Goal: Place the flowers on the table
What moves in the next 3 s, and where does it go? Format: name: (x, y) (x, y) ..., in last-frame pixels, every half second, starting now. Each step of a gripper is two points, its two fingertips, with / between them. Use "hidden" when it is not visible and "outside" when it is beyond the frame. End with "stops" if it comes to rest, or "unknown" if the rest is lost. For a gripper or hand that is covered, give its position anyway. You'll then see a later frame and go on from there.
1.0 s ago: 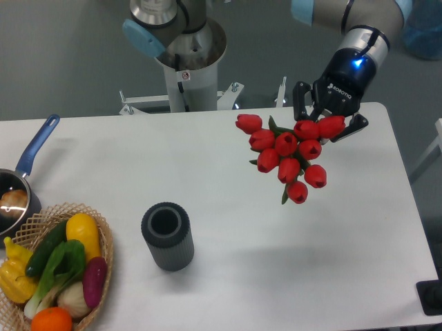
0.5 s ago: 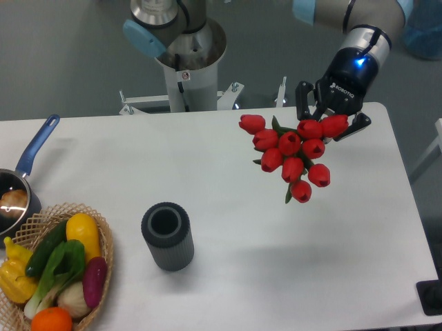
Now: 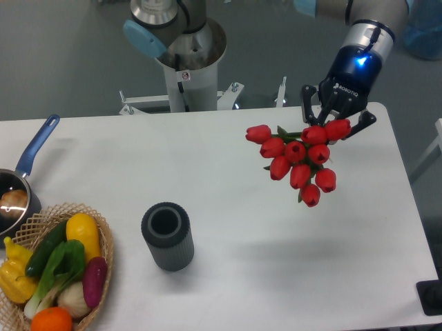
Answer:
bunch of red tulips: (300, 156) (314, 156) (303, 169) (283, 190) (271, 203) (268, 208) (266, 212)
dark ribbed cylindrical vase: (168, 237) (168, 237) (168, 237) (168, 237) (168, 237) (158, 228) (151, 221)
gripper: (321, 155)/(310, 150) (333, 150)/(322, 147) (320, 165)/(309, 162) (297, 189)/(287, 184) (282, 203)/(271, 196) (303, 210)/(269, 189) (354, 201)/(313, 183)

